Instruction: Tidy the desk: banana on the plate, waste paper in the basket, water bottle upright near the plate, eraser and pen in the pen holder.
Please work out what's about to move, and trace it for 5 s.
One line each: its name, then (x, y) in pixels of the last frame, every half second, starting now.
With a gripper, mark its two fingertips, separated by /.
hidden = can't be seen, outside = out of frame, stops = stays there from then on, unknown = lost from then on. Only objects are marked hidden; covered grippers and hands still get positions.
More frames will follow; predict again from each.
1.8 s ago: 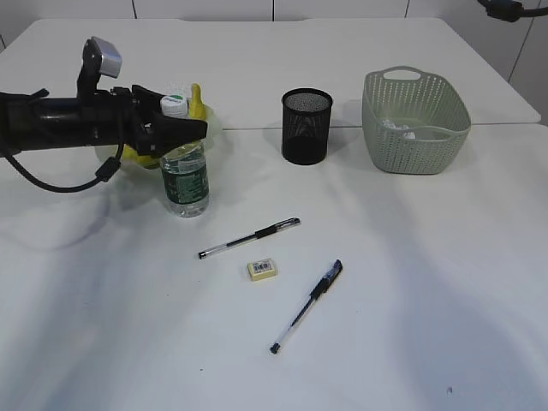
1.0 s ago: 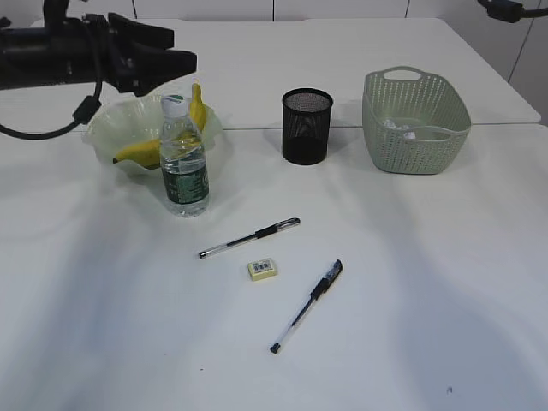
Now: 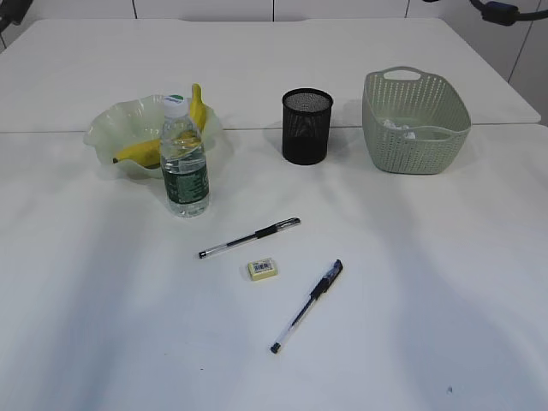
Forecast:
robot's right gripper: outside (391, 11)/(430, 3) outside outside (394, 40)/(429, 35) (401, 65)/(436, 56) (389, 102)/(421, 99) (382, 109)/(412, 109) (390, 120)/(421, 119) (403, 128)/(440, 131) (388, 118)/(406, 124)

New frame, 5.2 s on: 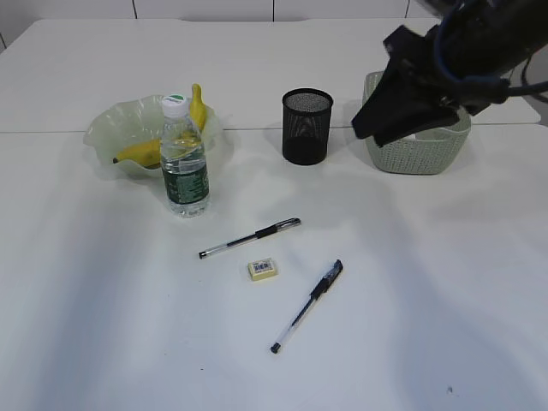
robot's right gripper: (355, 134)/(371, 141) (291, 202)/(307, 208) (300, 210)/(312, 209) (332, 212)/(335, 199) (331, 217)/(330, 198) (299, 217)/(300, 198) (282, 200)/(284, 181) (295, 231)/(290, 210) (290, 251)/(283, 229) (291, 259)/(283, 238) (286, 249)/(278, 228)

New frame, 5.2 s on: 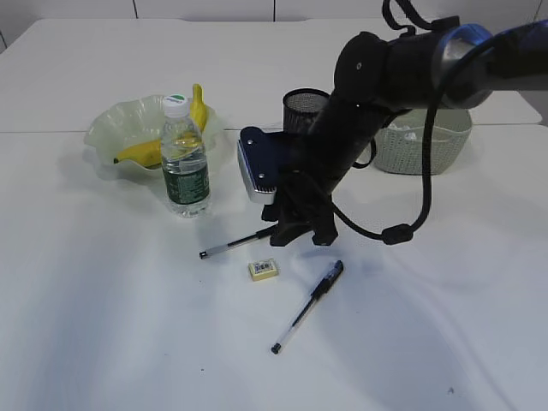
robot's right gripper: (278, 240)/(271, 220) (278, 251)/(271, 231) (279, 257)/(272, 239) (267, 257)/(263, 239) (260, 257)/(257, 235) (267, 266)/(262, 242) (268, 276)/(263, 253) (268, 276)/(263, 252) (264, 274)/(259, 250) (253, 277)/(250, 254) (256, 277)/(253, 254)

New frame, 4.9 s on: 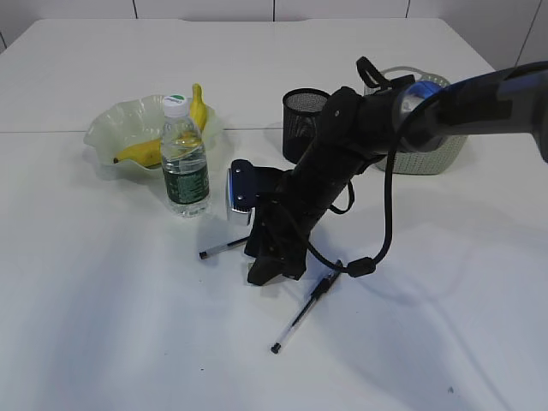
small yellow eraser: (263, 270) (263, 270) (263, 270) (263, 270) (264, 271) (252, 247) (240, 209) hidden hidden (268, 42) (292, 35)
robot's right gripper: (255, 277)/(252, 254) (261, 279)/(257, 255) (262, 282)/(258, 261) (262, 279)/(259, 265) (261, 277)/(259, 265) (250, 252)/(250, 241) (237, 217)/(238, 206) (249, 173)/(251, 163) (266, 129)/(271, 119) (263, 69)/(271, 58) (303, 32)/(314, 25)

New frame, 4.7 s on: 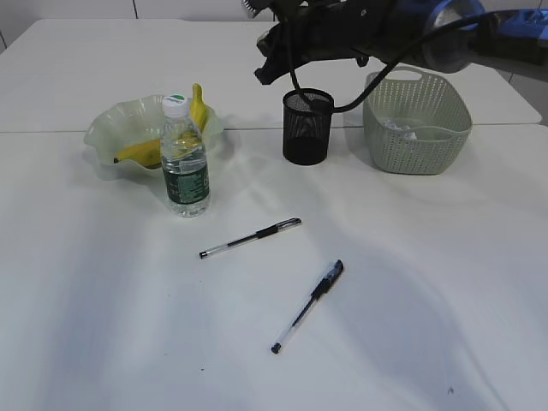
small yellow eraser: (268, 42) (311, 29) (308, 66) (306, 76) (305, 83) (306, 83) (317, 85) (315, 106) (313, 126) (312, 144) (312, 144)
robot's right gripper: (271, 47)/(280, 37) (310, 33)/(321, 27) (306, 69)/(316, 64) (303, 85)/(313, 80) (302, 88)/(312, 83) (304, 88)/(316, 82) (312, 88)/(324, 83) (306, 95)/(318, 90) (302, 100)/(317, 93) (310, 40)/(327, 33) (349, 16)/(367, 9)

